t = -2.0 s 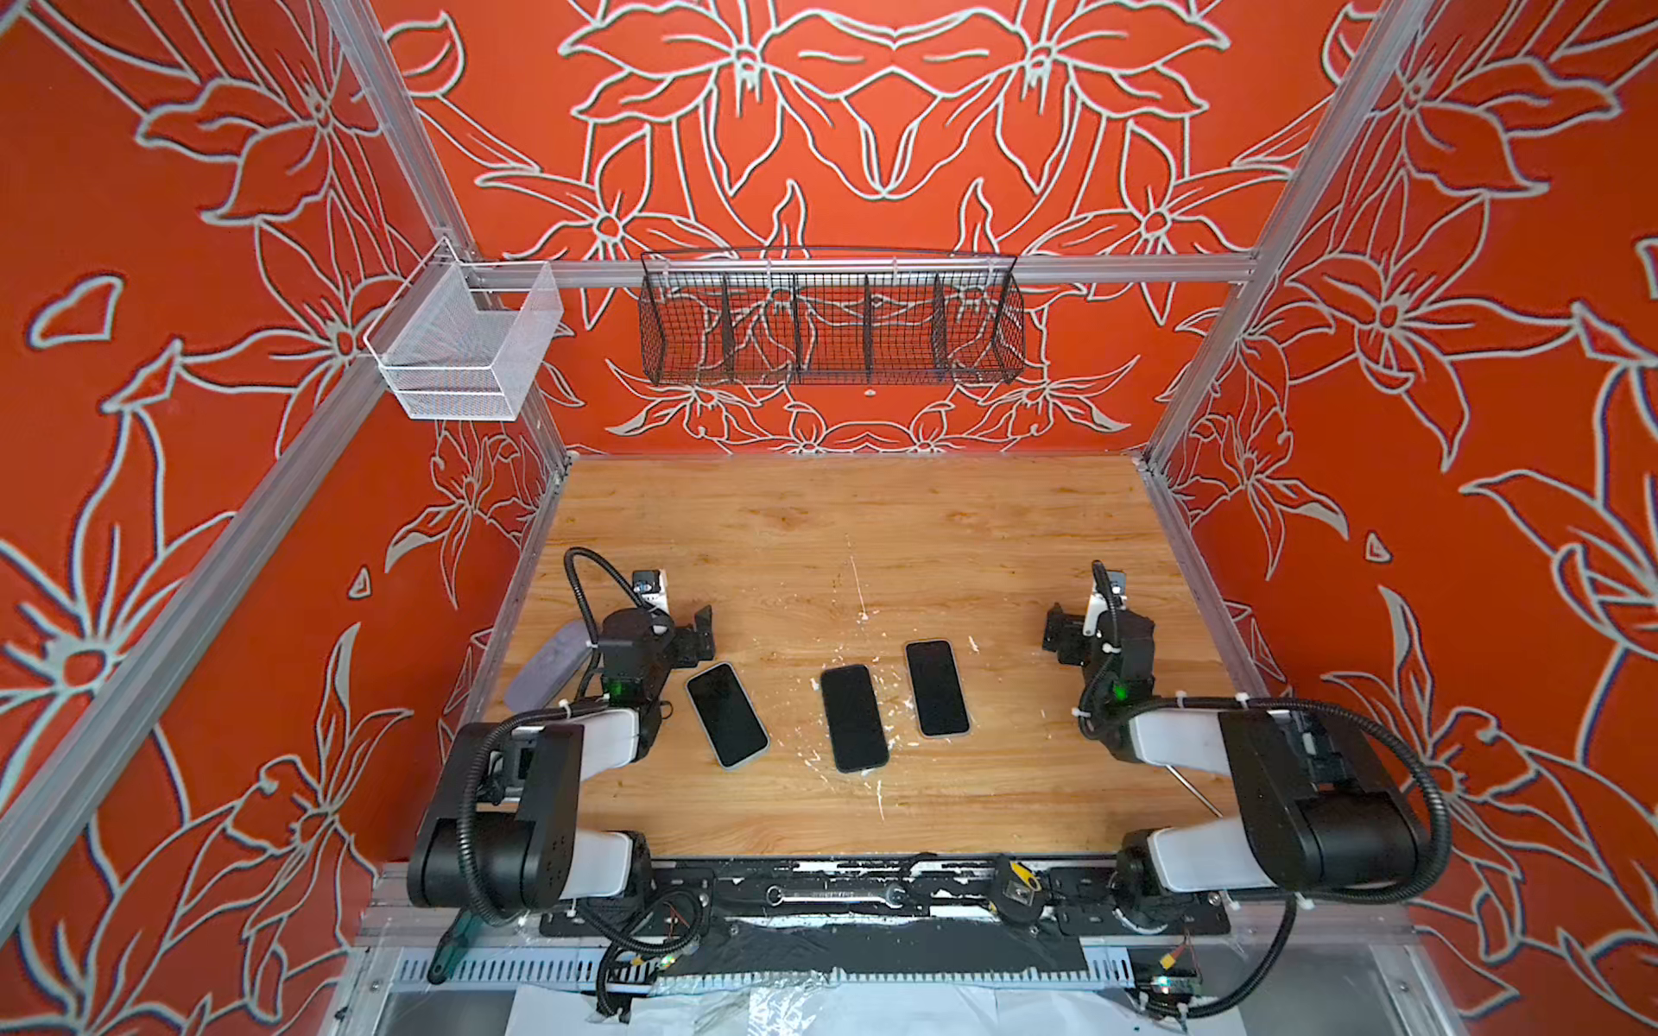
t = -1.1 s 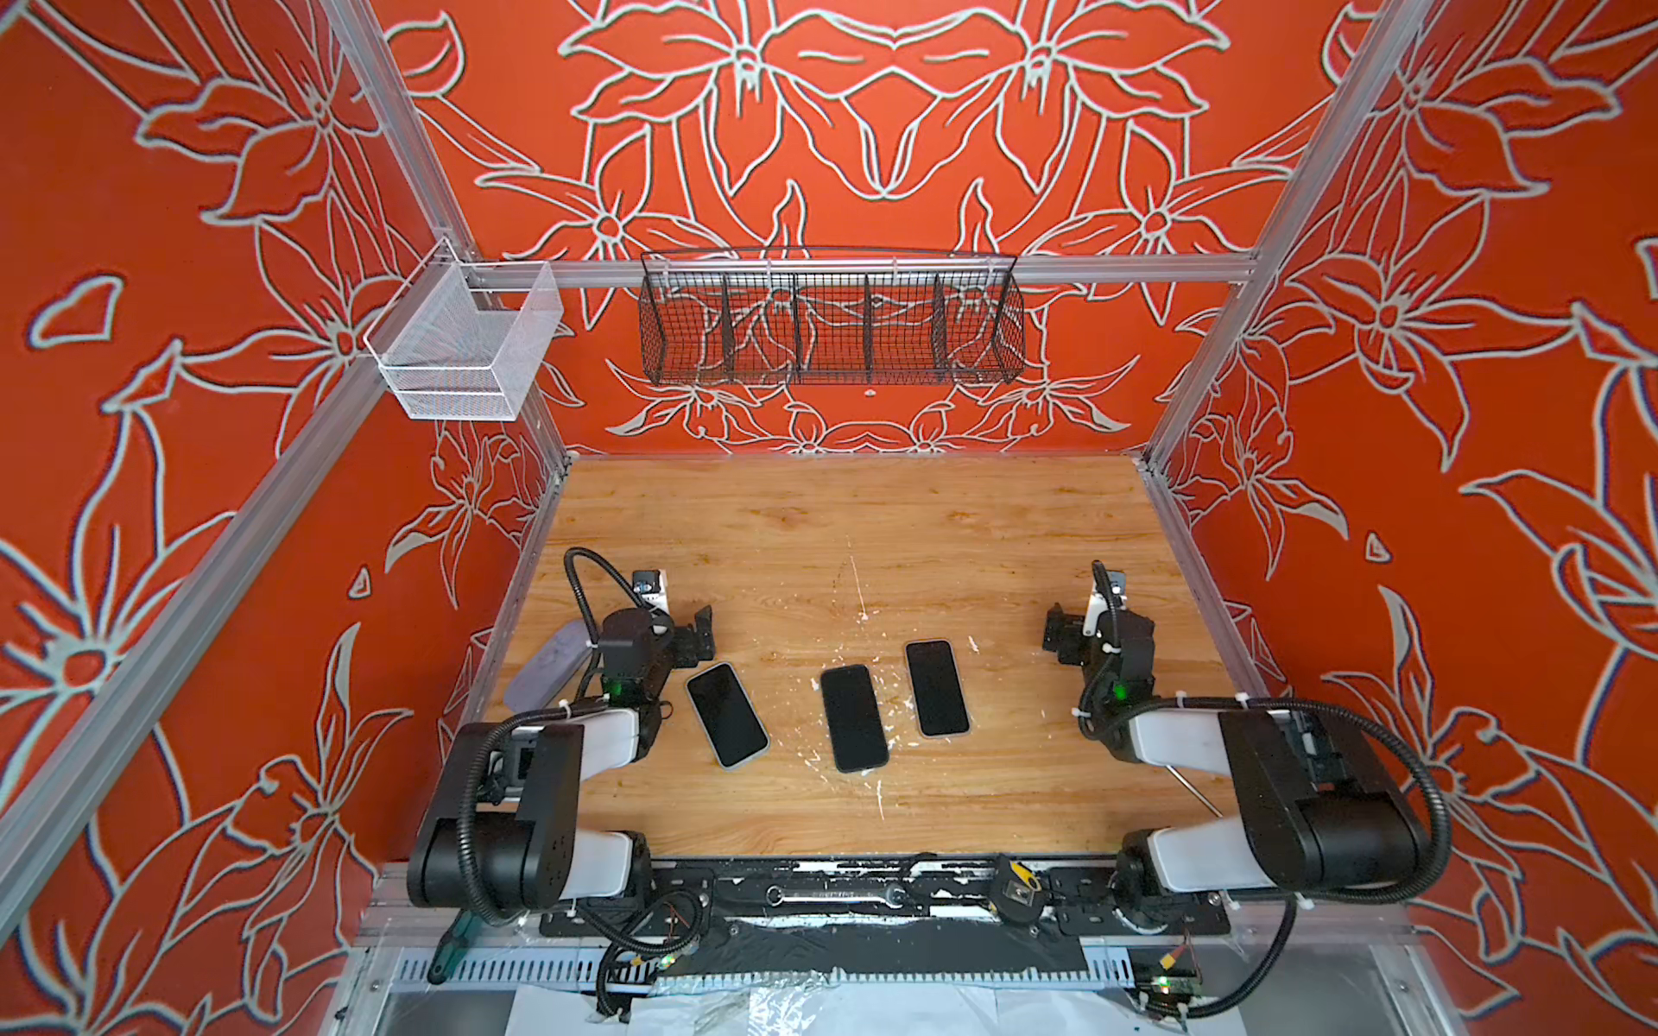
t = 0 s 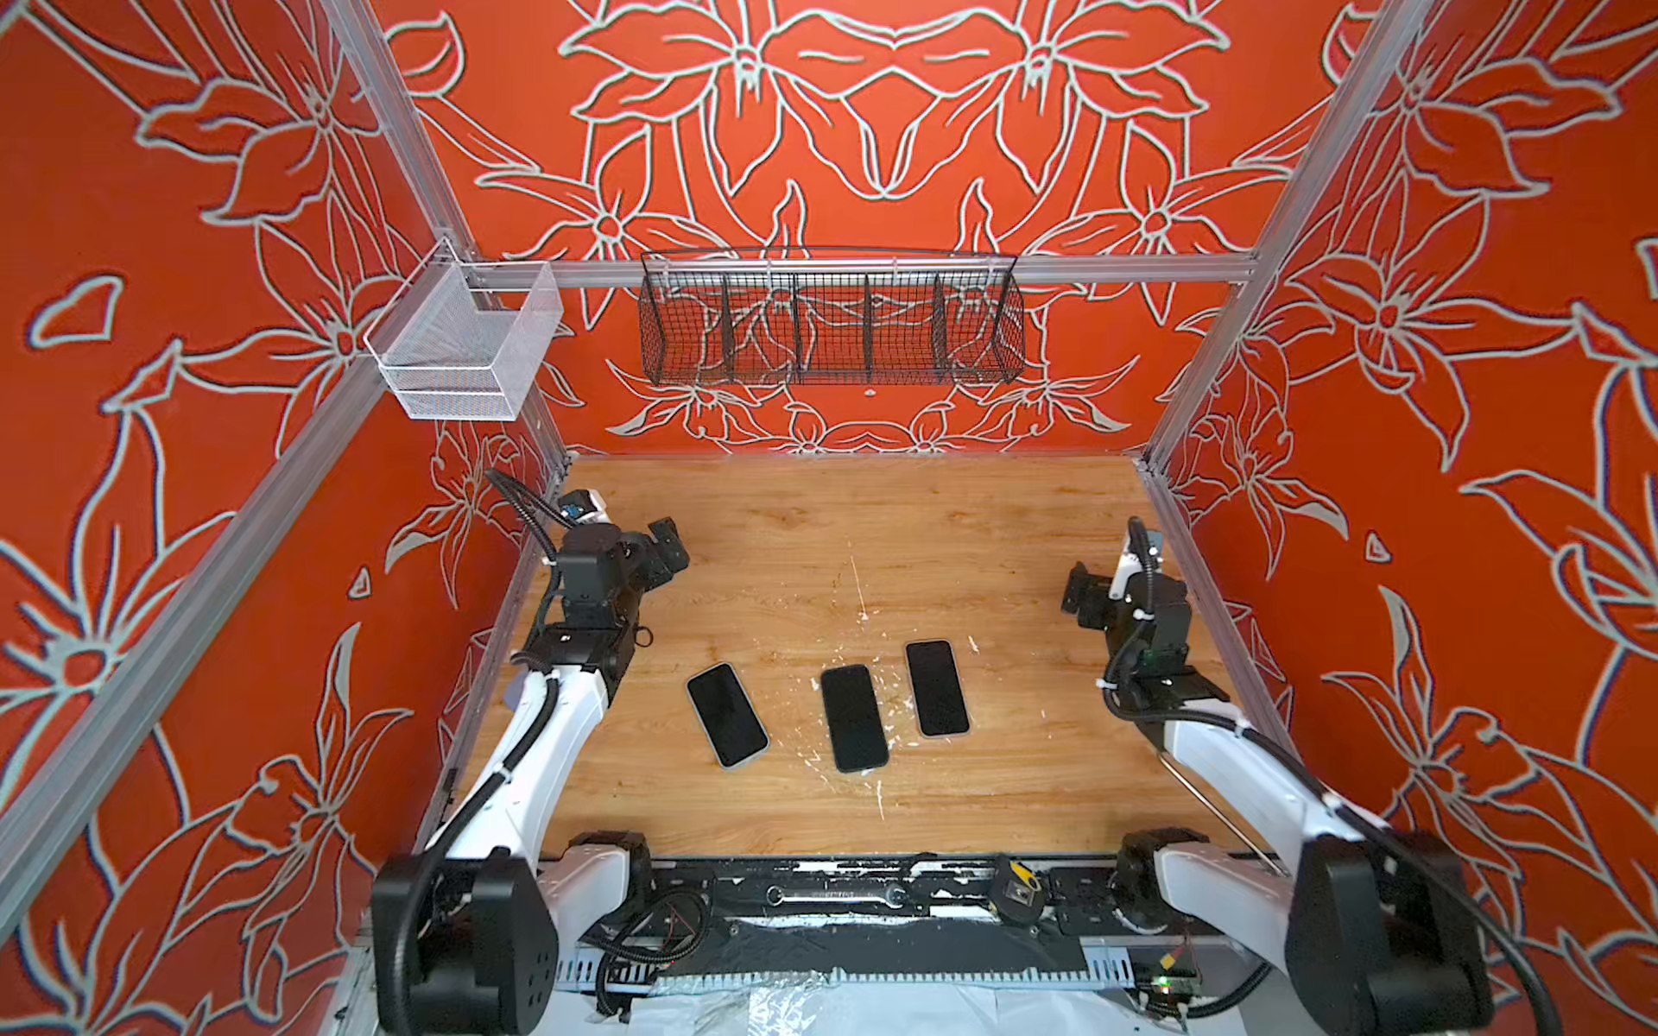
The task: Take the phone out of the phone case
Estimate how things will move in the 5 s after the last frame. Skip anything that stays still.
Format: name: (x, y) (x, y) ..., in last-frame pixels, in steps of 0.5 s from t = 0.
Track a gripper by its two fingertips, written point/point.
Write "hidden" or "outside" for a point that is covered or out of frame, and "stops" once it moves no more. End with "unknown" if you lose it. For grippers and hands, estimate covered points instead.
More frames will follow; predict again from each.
black phone in pink case: (935, 686) (935, 686) (935, 686) (935, 686) (935, 686) (935, 686) (936, 686) (936, 684) (926, 670) (911, 647) (909, 647)
robot's left gripper: (612, 553)/(669, 525) (696, 497)/(751, 470) (731, 565)/(786, 543) (722, 568)/(776, 543) (716, 568)/(770, 542) (717, 571)/(770, 543) (720, 571)/(772, 543) (733, 587)/(781, 555) (819, 635)/(865, 614) (866, 638)/(903, 621) (881, 625)/(898, 616)
robot's right gripper: (1078, 568)/(1148, 578) (989, 580)/(1056, 580) (925, 682)/(988, 671) (910, 700)/(971, 692) (913, 708)/(970, 701) (908, 703)/(961, 697) (911, 702)/(958, 696) (915, 698)/(961, 693) (904, 688)/(949, 680) (885, 665)/(927, 658) (885, 665)/(926, 659)

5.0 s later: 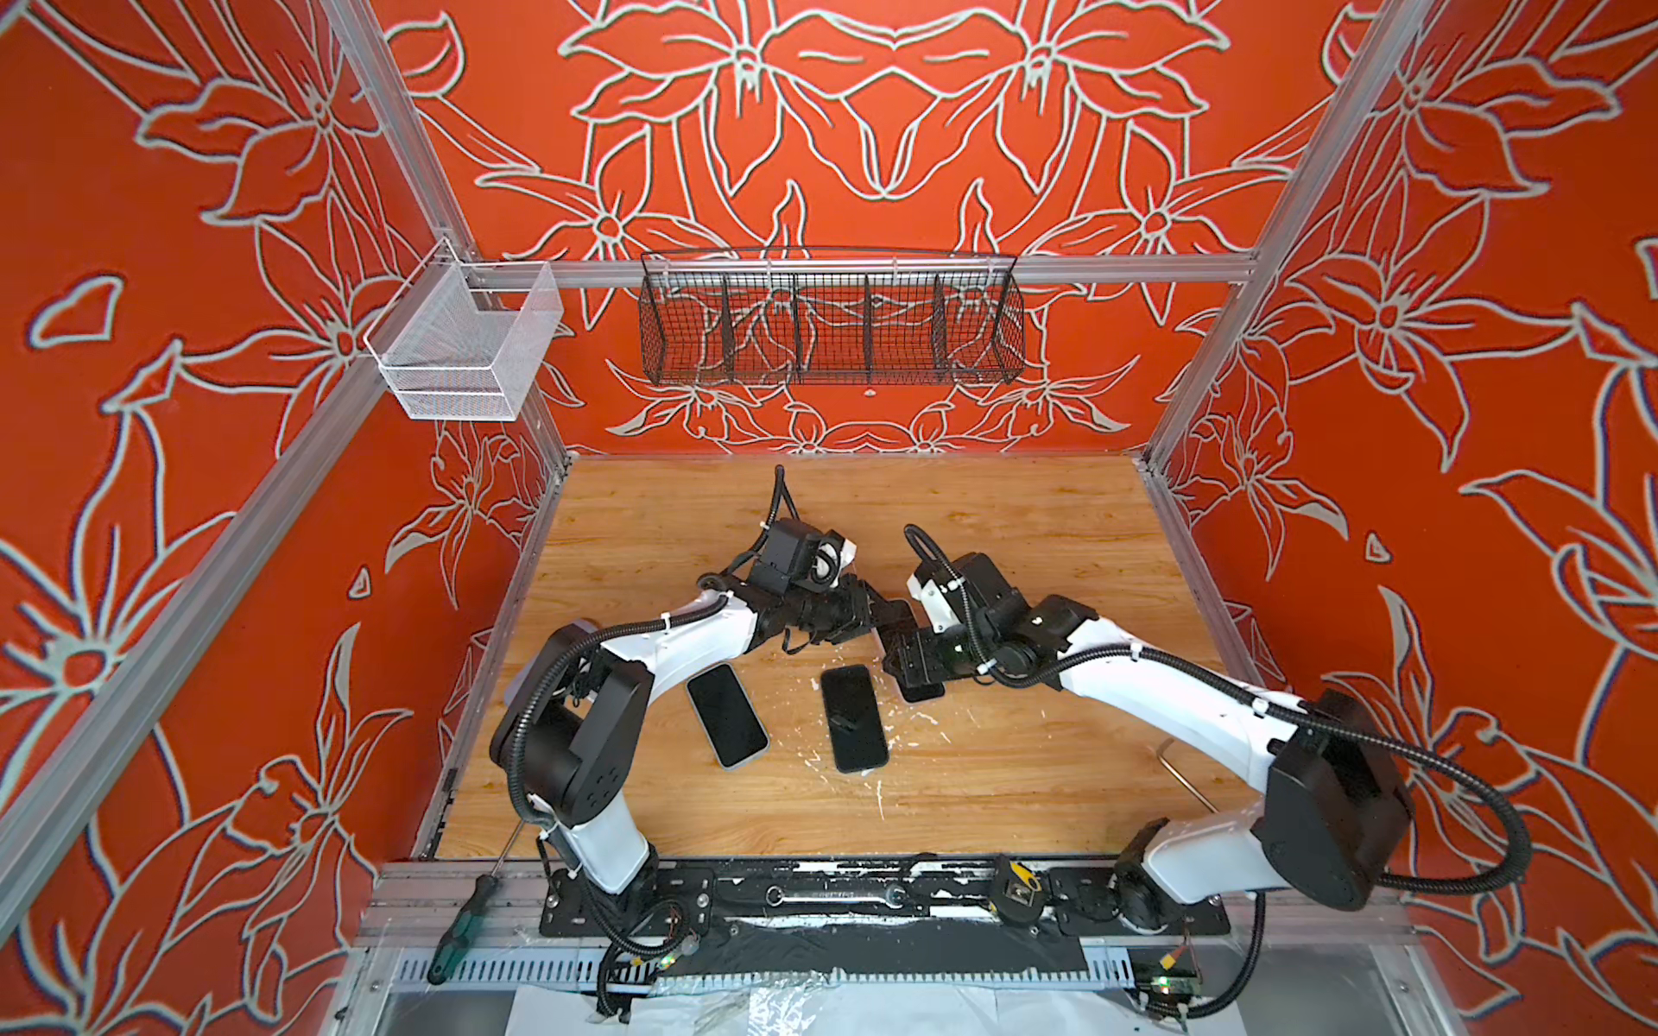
black phone in pink case: (909, 647) (907, 650) (907, 640) (886, 566) (865, 546) stops
robot's left gripper: (881, 625)/(898, 616) (892, 622)/(894, 620) (890, 611)/(893, 610) (856, 525)/(858, 522) (837, 535)/(838, 532) stops
robot's right gripper: (885, 665)/(926, 659) (886, 666)/(928, 659) (888, 650)/(942, 642) (934, 612)/(971, 619) (907, 606)/(922, 620) (873, 596)/(884, 605) (865, 583)/(872, 590) stops

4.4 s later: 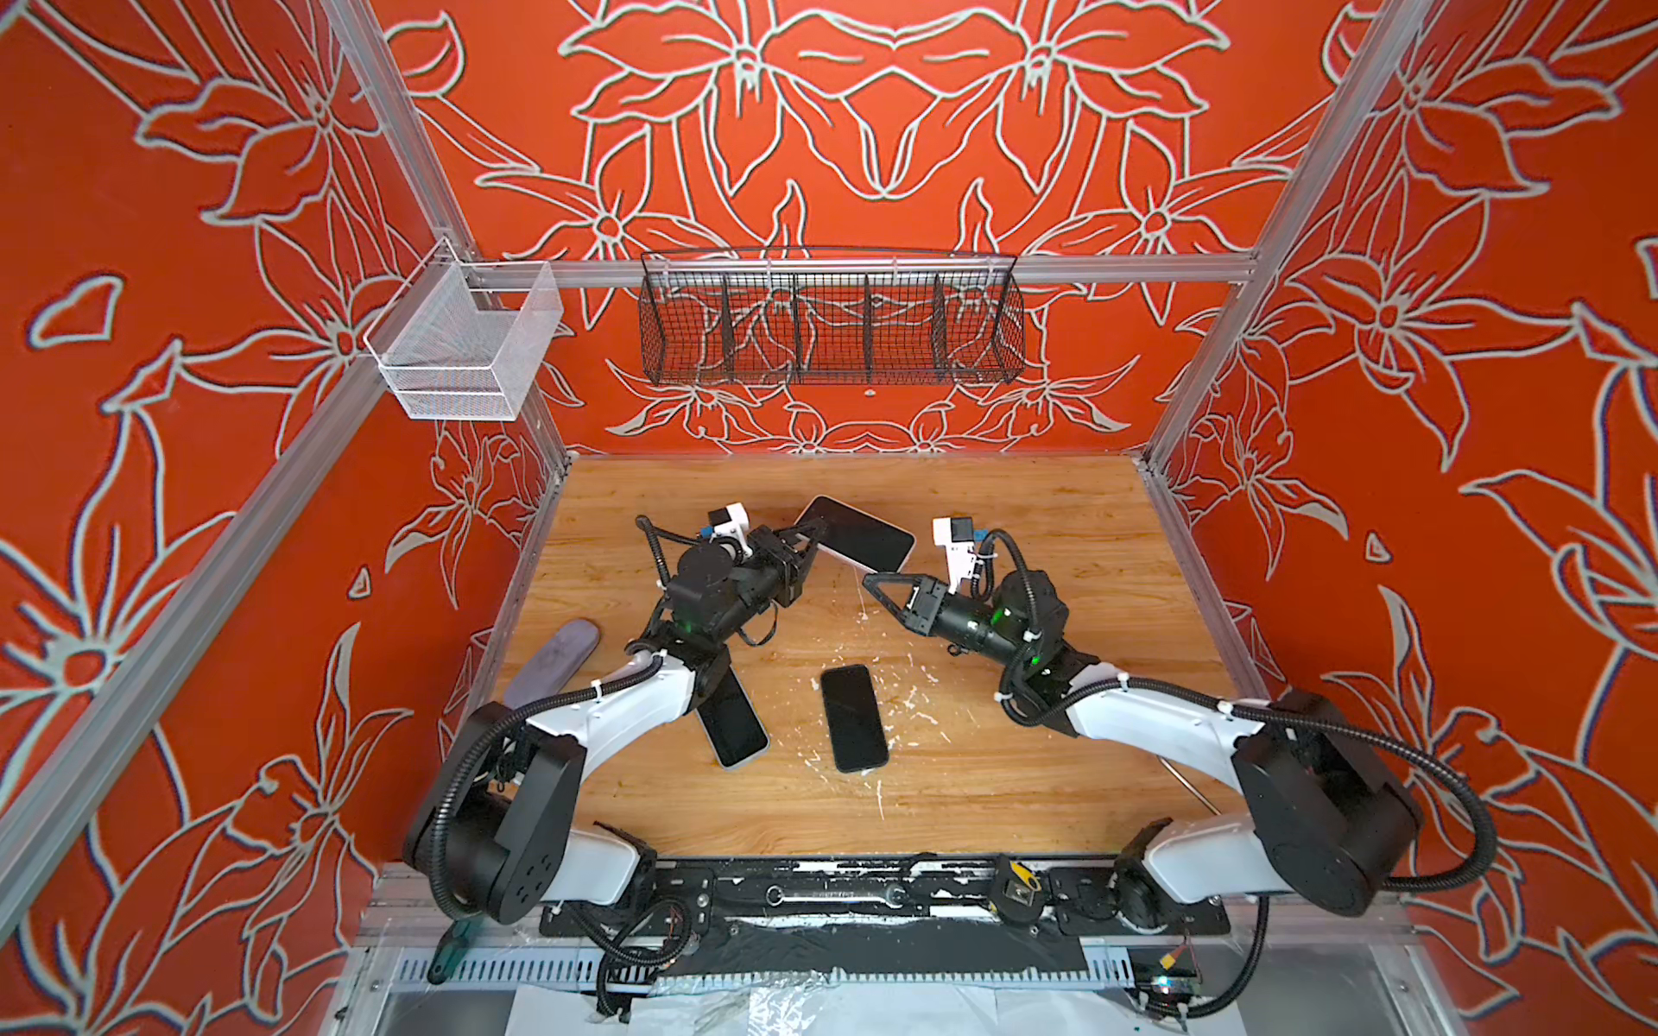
black phone in pink case: (852, 536) (855, 538) (858, 540) (862, 540) (868, 532) (855, 515) (852, 526) (852, 554) (852, 570) stops
robot's left gripper: (822, 528)/(822, 525) (826, 533)/(826, 529) (829, 534)/(829, 530) (829, 532)/(828, 528) (838, 523)/(838, 519) (831, 491)/(833, 489) (843, 490)/(845, 491) (845, 518)/(847, 519) (846, 533)/(846, 534) stops
robot's right gripper: (864, 580)/(866, 581) (867, 584)/(869, 584) (872, 587)/(874, 586) (880, 588)/(881, 587) (888, 594)/(889, 594) (921, 602)/(931, 595) (922, 606)/(949, 571) (913, 631)/(930, 597) (879, 653)/(889, 622) (876, 643)/(882, 623) (873, 643)/(877, 629)

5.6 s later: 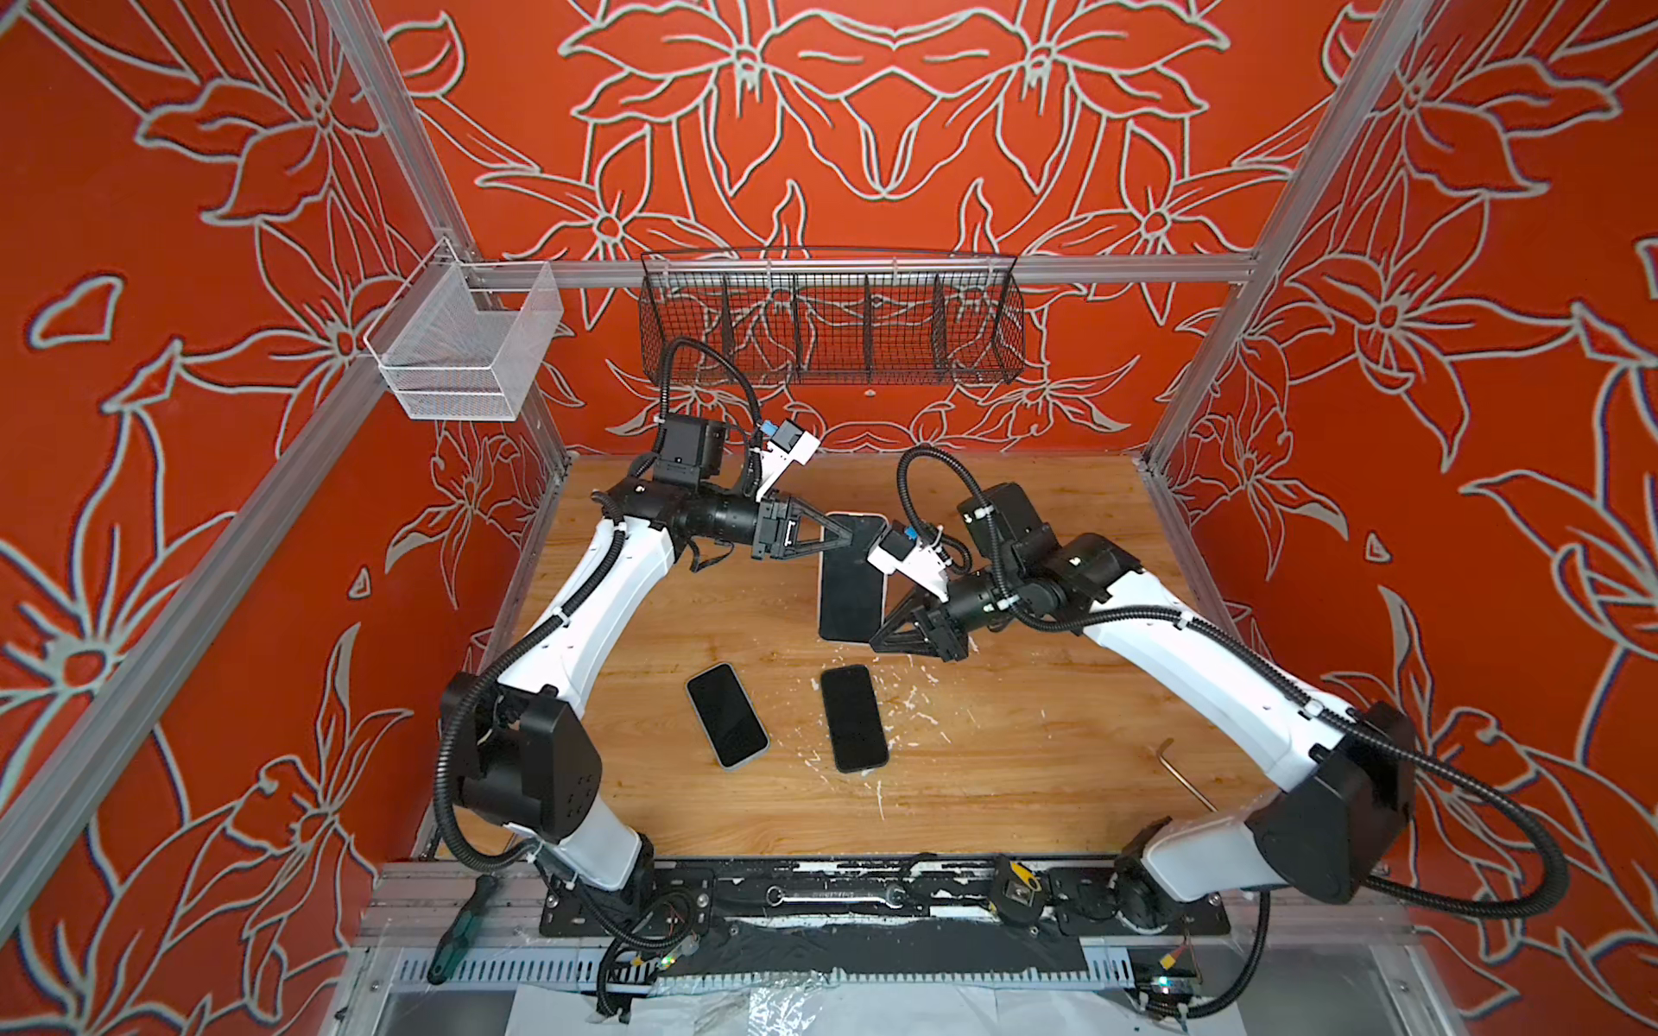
black phone in pink case: (852, 578) (863, 583) (870, 582) (873, 578) (877, 567) (875, 565) (870, 565) (832, 569) (809, 574) (806, 563) (812, 556)
robot's left gripper: (850, 537)/(850, 538) (876, 539)/(875, 540) (887, 537)/(886, 538) (889, 533)/(888, 533) (887, 520)/(887, 520) (875, 508)/(877, 507) (869, 519)/(870, 519) (829, 526)/(833, 526) (778, 542)/(780, 539) stops
robot's right gripper: (870, 648)/(872, 641) (869, 665)/(870, 658) (874, 665)/(875, 658) (876, 656)/(878, 650) (883, 635)/(886, 629) (896, 614)/(901, 608) (900, 600)/(926, 568) (921, 603)/(961, 565) (915, 592)/(947, 588) (905, 600)/(925, 616) (905, 594)/(922, 610)

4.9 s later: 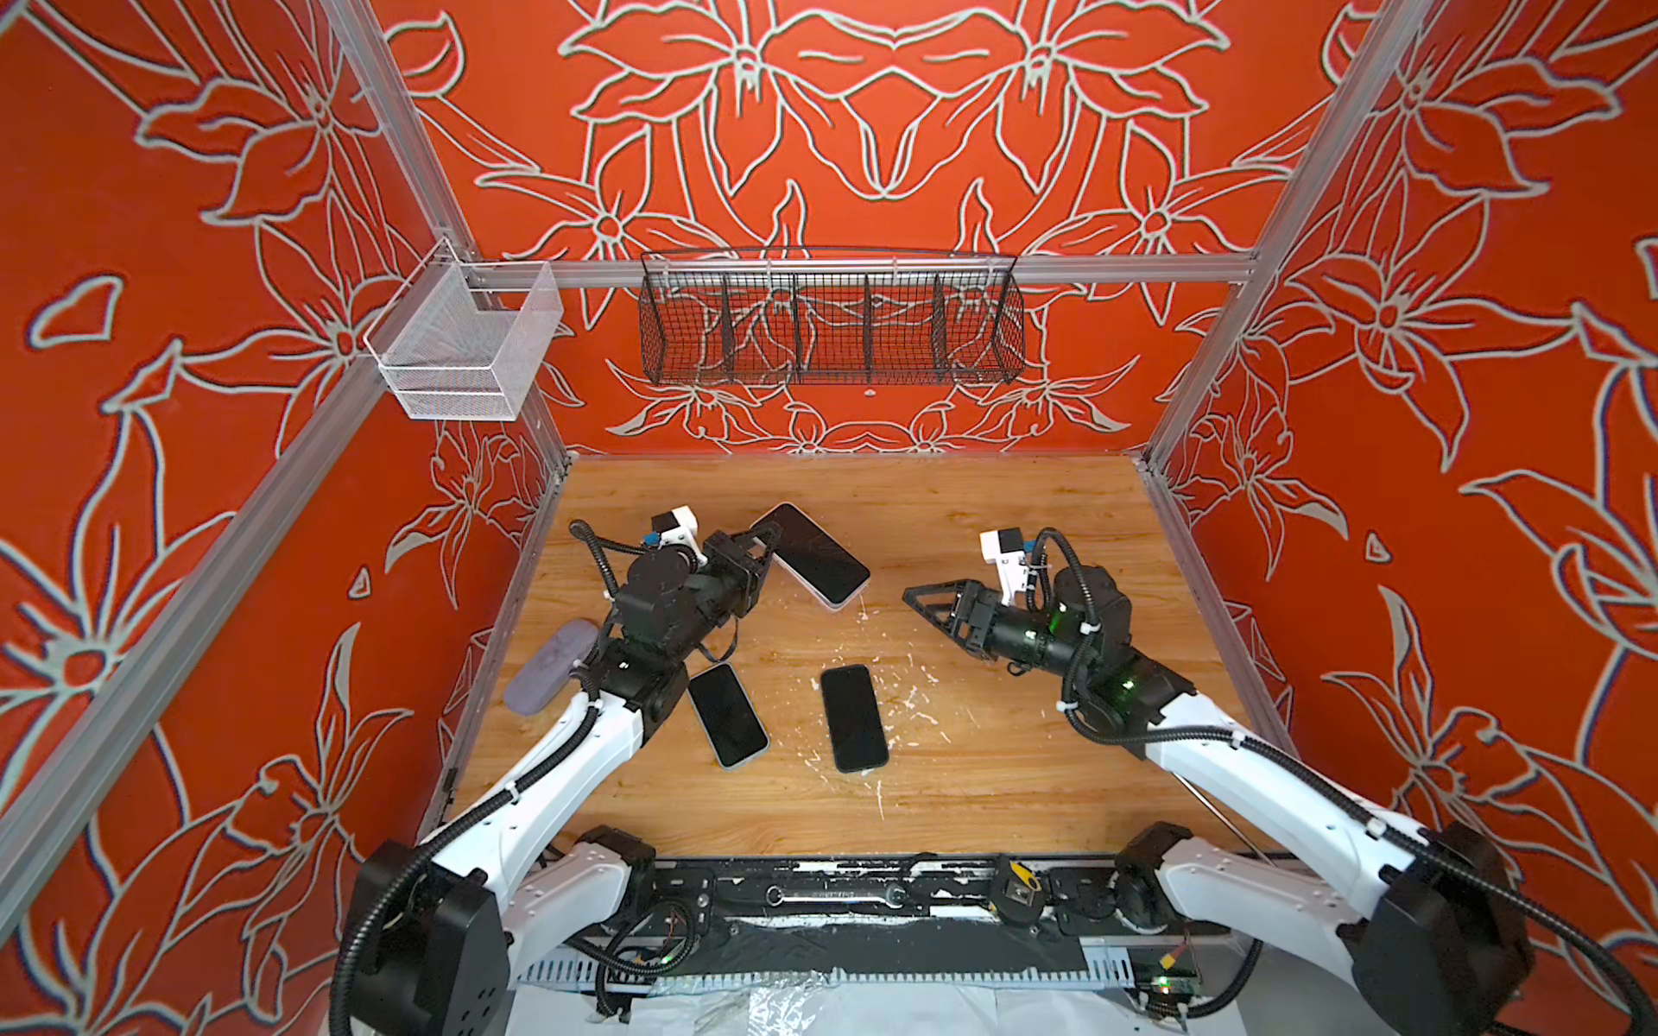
black phone in pink case: (811, 557) (818, 552) (821, 552) (821, 554) (820, 551) (820, 548) (824, 546) (835, 543) (844, 540) (854, 536) (861, 538)
robot's left gripper: (776, 532)/(777, 528) (786, 530)/(786, 526) (790, 528)/(790, 525) (792, 532)/(792, 529) (784, 529)/(784, 525) (791, 527)/(790, 523) (795, 527)/(795, 524) (811, 518)/(811, 515) (815, 517)/(815, 514) (829, 513)/(829, 509) (834, 512)/(834, 509)
robot's right gripper: (906, 595)/(923, 611) (884, 601)/(901, 615) (862, 598)/(878, 610) (858, 596)/(873, 609) (852, 589)/(865, 602) (857, 596)/(872, 609) (865, 587)/(878, 599) (859, 581)/(863, 588) (868, 576)/(869, 582) (884, 568)/(884, 574) (890, 559)/(889, 564)

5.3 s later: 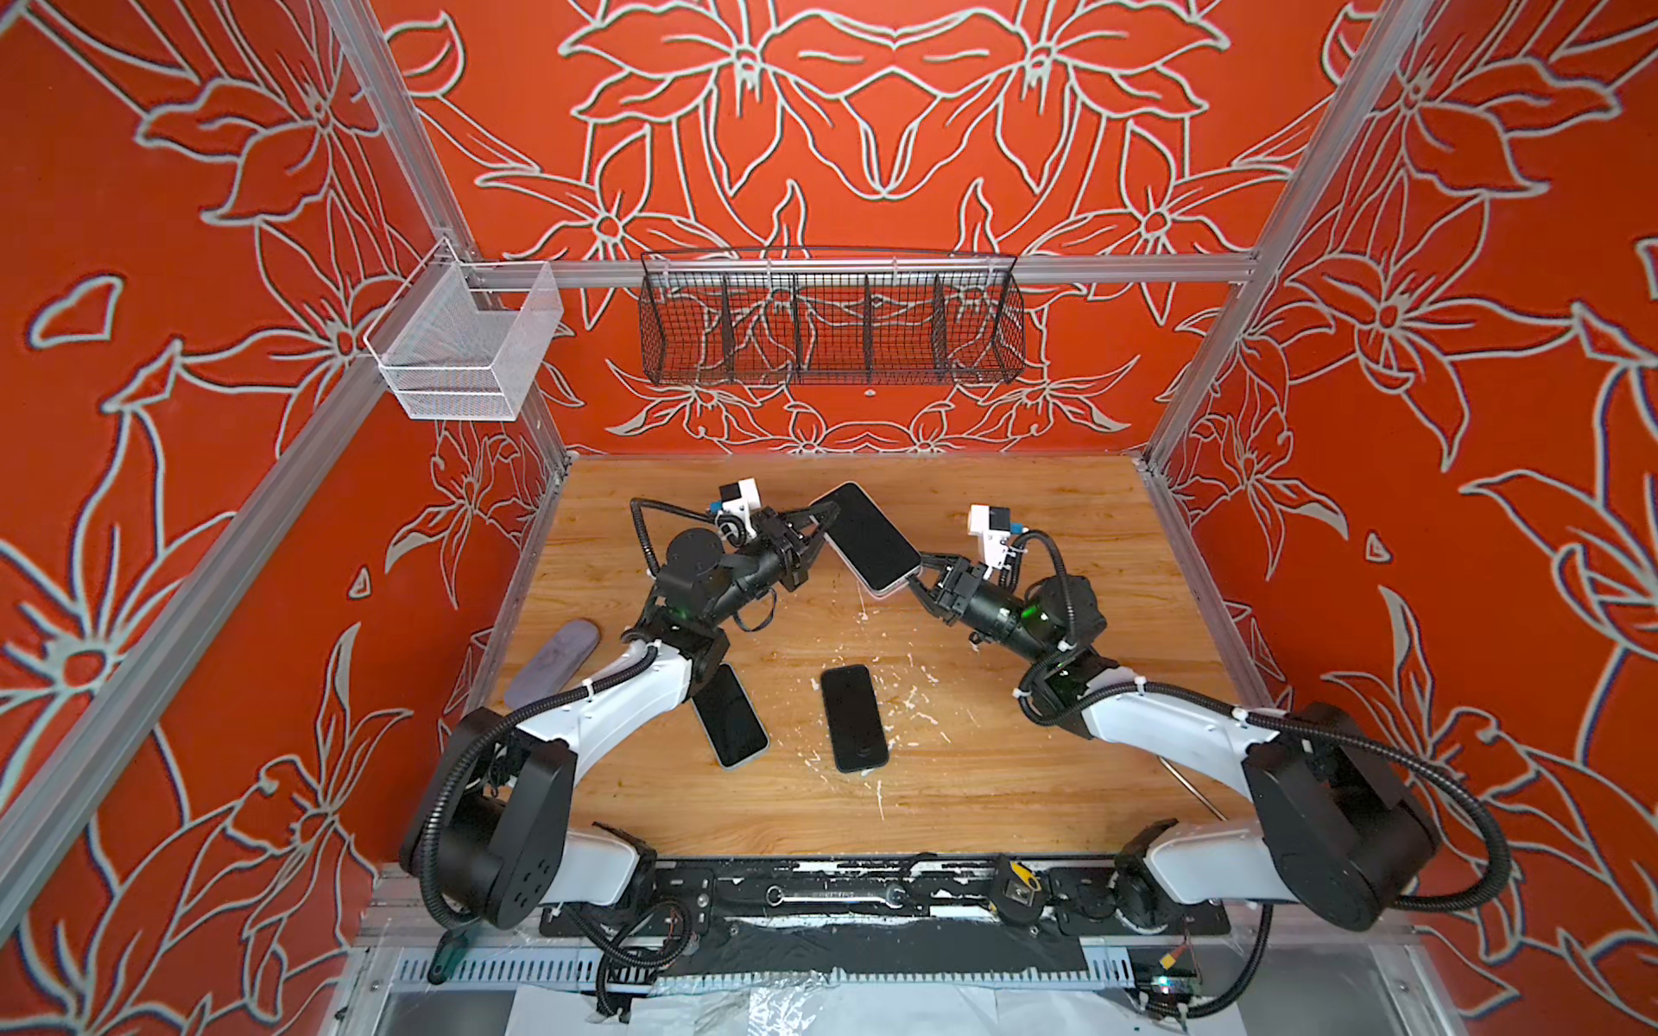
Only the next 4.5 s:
robot's left gripper: (838, 515)/(838, 512) (842, 518)/(842, 510) (845, 530)/(846, 508) (838, 550)/(842, 509) (828, 581)/(832, 537) (855, 591)/(855, 541) (872, 564)/(868, 514) (870, 564)/(868, 514) (869, 551)/(869, 515) (872, 541)/(873, 527)

